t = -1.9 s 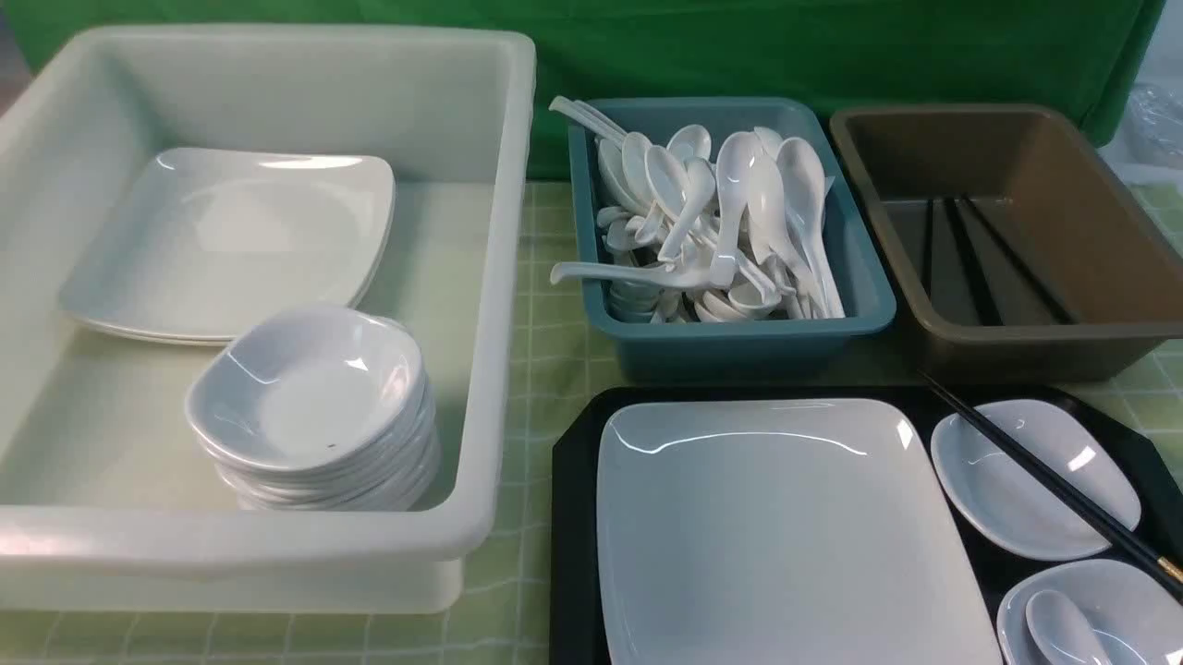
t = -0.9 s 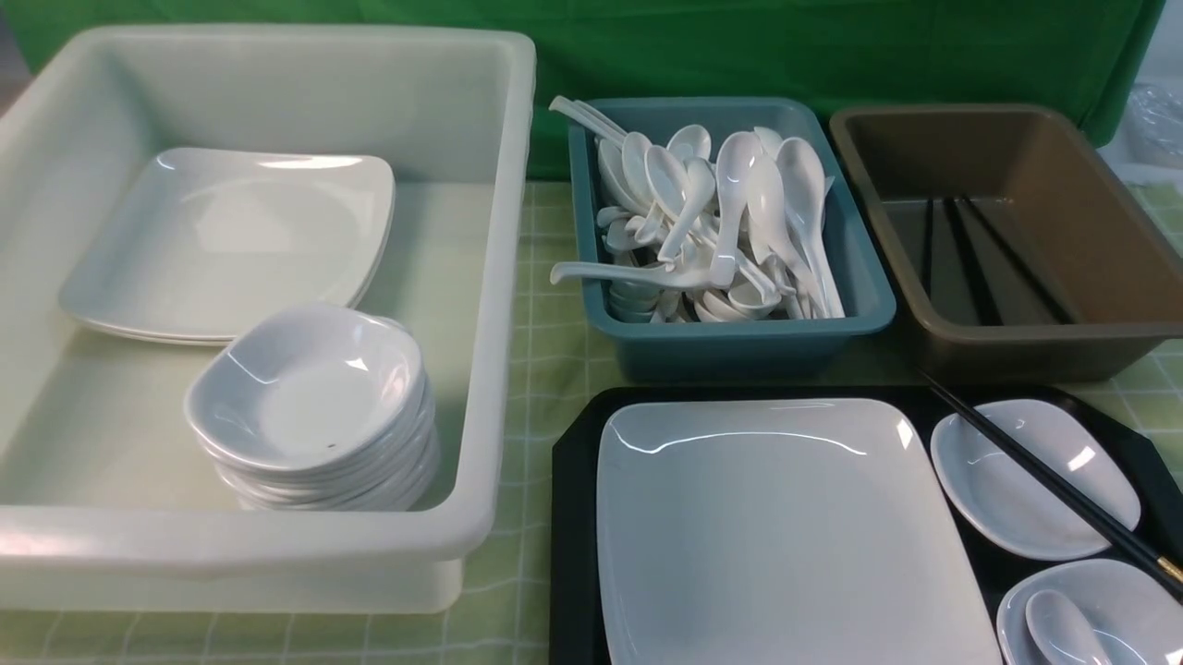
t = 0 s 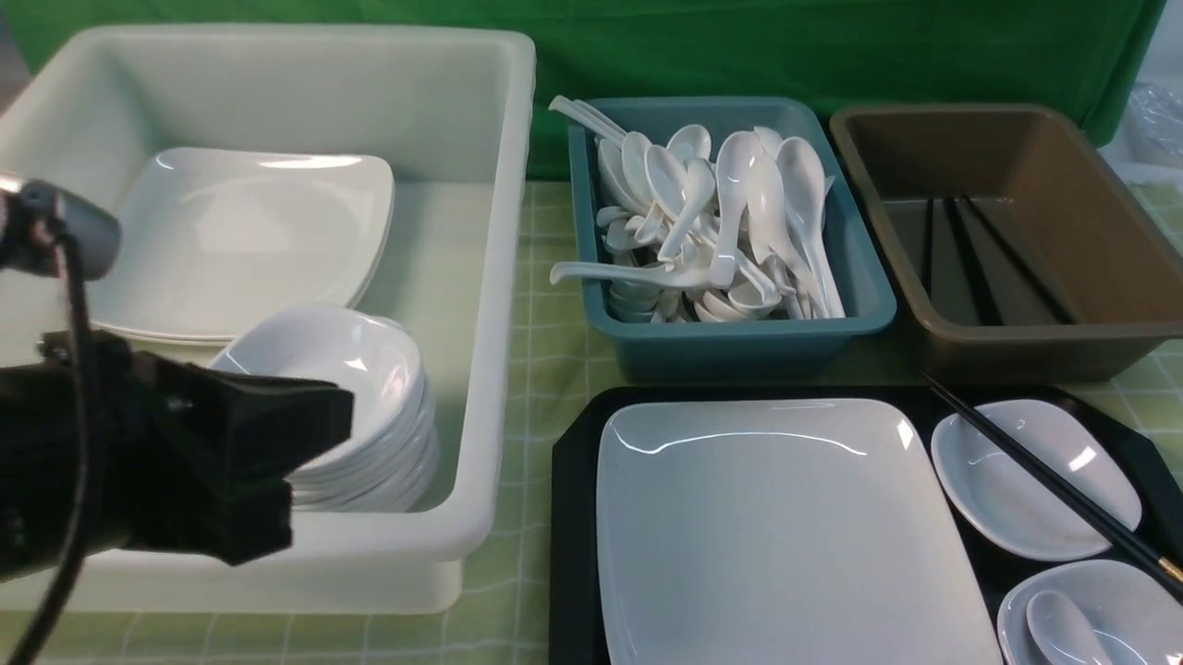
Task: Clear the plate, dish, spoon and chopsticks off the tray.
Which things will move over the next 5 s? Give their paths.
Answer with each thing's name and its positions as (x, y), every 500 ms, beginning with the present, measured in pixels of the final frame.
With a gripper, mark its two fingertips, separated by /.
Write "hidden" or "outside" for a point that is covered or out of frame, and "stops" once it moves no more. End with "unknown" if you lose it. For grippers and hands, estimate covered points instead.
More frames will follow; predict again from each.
black chopsticks: (1067, 493) (1067, 493) (1067, 493) (1065, 489) (1060, 465) (1044, 287) (1006, 162) (952, 257) stops
robot's left gripper: (336, 406)/(337, 407) (428, 423)/(430, 424) (402, 458)/(404, 460) (347, 484)/(348, 486) (346, 483)/(348, 485) (310, 354)/(312, 356) (298, 323)/(300, 325) (292, 323)/(294, 325) (298, 353)/(299, 355) (300, 358)/(301, 360) (302, 365)/(304, 367)
robot's right gripper: outside outside (1069, 486)/(1102, 470) (1035, 500)/(1093, 476) (1055, 510)/(1068, 502) (993, 355)/(1006, 343) (1010, 92)/(1027, 93) (1020, 147)/(1065, 142) outside outside outside

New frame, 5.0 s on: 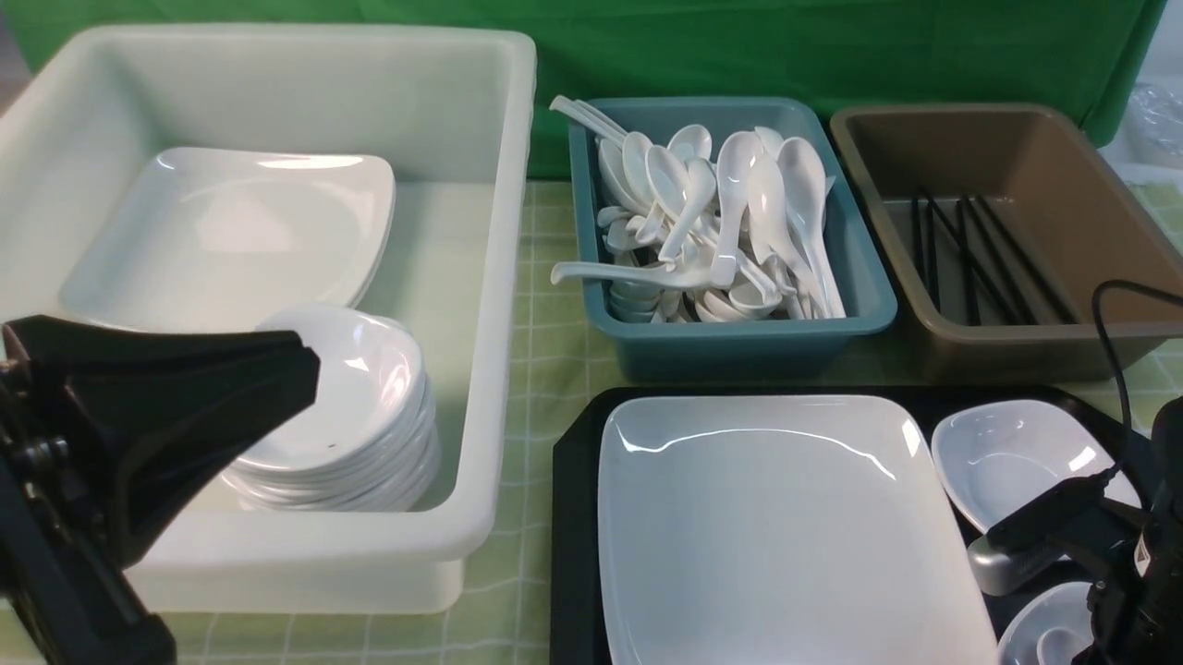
white soup spoon: (1072, 658) (954, 454) (835, 250) (812, 216) (813, 225) (813, 229) (813, 229) (813, 229) hidden hidden hidden
small white dish: (1098, 650) (1098, 650) (1098, 650) (1098, 650) (1098, 650) (1102, 650) (1110, 649) (1090, 486) (588, 347) (323, 331) (301, 379)
robot's left gripper: (302, 365)/(304, 367) (291, 335)/(293, 336) (282, 310)/(284, 311) (279, 312)/(281, 314) (286, 329)/(287, 330) (294, 352)/(296, 354) (295, 353)/(297, 354) (292, 359)/(293, 361) outside outside outside
robot's right gripper: outside (948, 405)/(985, 394) (771, 139)/(814, 138) (884, 149)/(937, 130) outside outside outside (1106, 561)/(1115, 556) (398, 335)/(405, 325) (278, 398)/(289, 379) (369, 460)/(413, 372)

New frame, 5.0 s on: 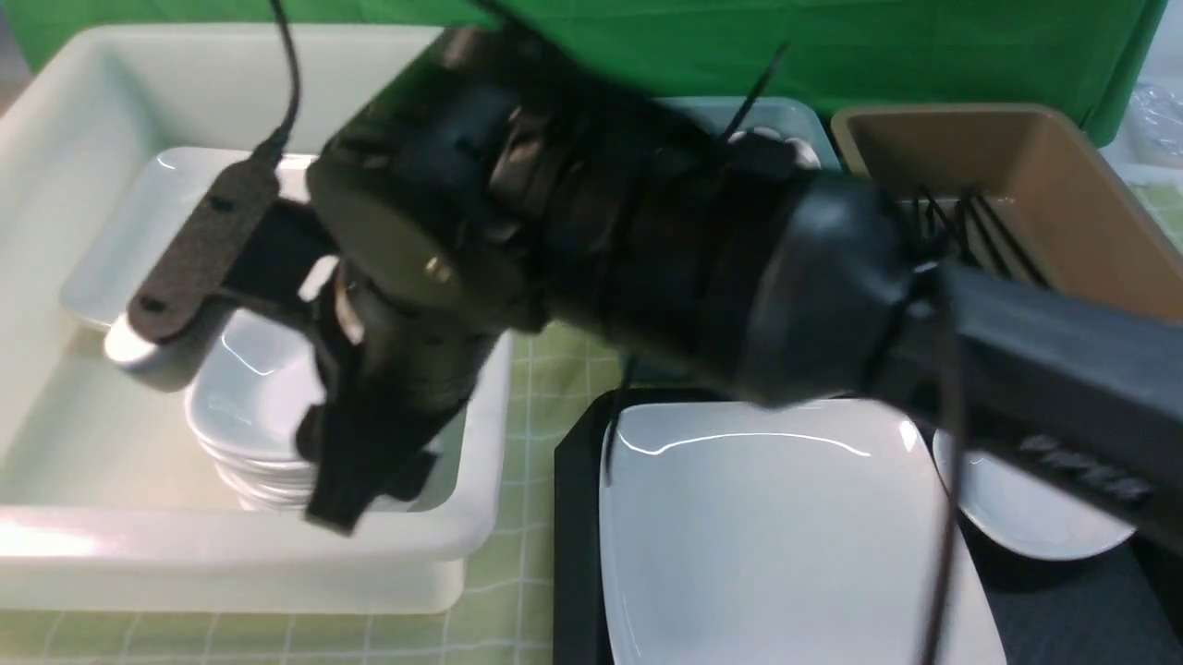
small white dish: (1035, 478) (1035, 478) (1039, 477) (1061, 478) (762, 244) (467, 321) (293, 368) stops
large white square plate: (787, 549) (787, 549) (787, 549) (797, 549) (797, 549) (797, 549) (797, 549) (797, 549) (797, 549) (797, 549) (812, 543)
robot's left gripper: outside (109, 408)/(111, 410) (181, 377)/(183, 379) (186, 380)/(188, 382) (113, 360)/(115, 362) outside outside (400, 594)/(401, 597) outside (676, 658)/outside outside
robot's right gripper: (369, 460)/(413, 372) (912, 449)/(950, 394) (998, 567)/(1053, 511) (1020, 537)/(1034, 519) (770, 311)/(778, 300) (259, 380)/(264, 365) (394, 429)/(428, 332) (910, 493)/(914, 486) outside outside outside

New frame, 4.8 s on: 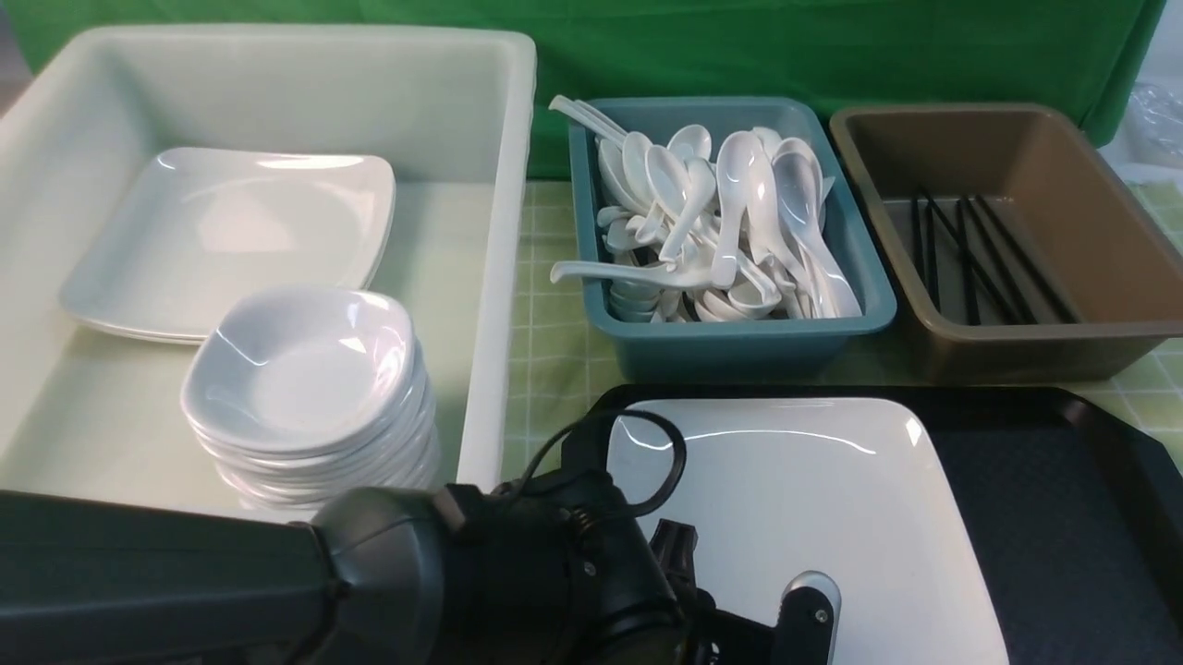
large white square plate: (797, 549) (835, 534) (874, 519) (553, 211) (220, 131) (183, 202) (211, 226) (224, 237) stops
robot's left gripper: outside outside (776, 630)/(775, 638) (626, 189)/(628, 196) (211, 146)/(215, 150) (253, 234)/(255, 237) (263, 223)/(289, 259) (223, 131)/(295, 207) (182, 59)/(192, 64) (112, 319)/(114, 320) (144, 404)/(146, 406)
robot's right gripper: outside outside outside outside (1163, 345)/(1168, 339) (1145, 390)/(1150, 383) (1127, 446)/(1132, 438) (1128, 470)/(1133, 461) (1127, 472)/(1135, 459) (1126, 474)/(1136, 455) outside

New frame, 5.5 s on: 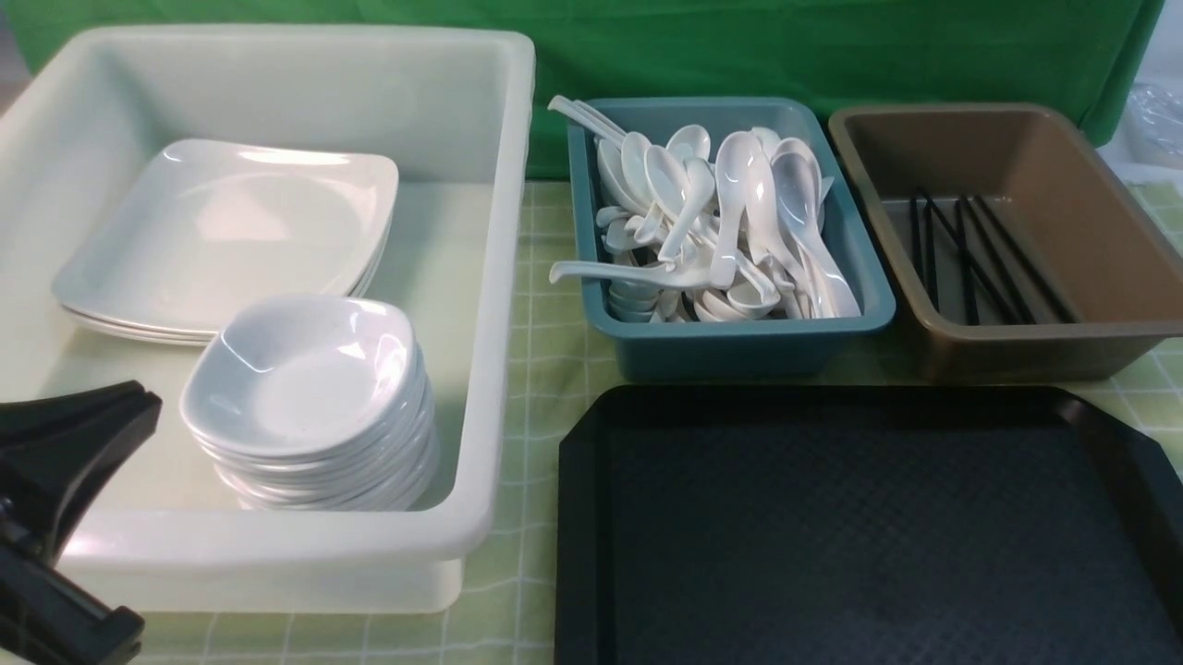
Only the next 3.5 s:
robot's left gripper: (143, 405)/(145, 406) (145, 408)/(147, 409) (146, 408)/(148, 410) (26, 287)/(28, 288) outside outside stops

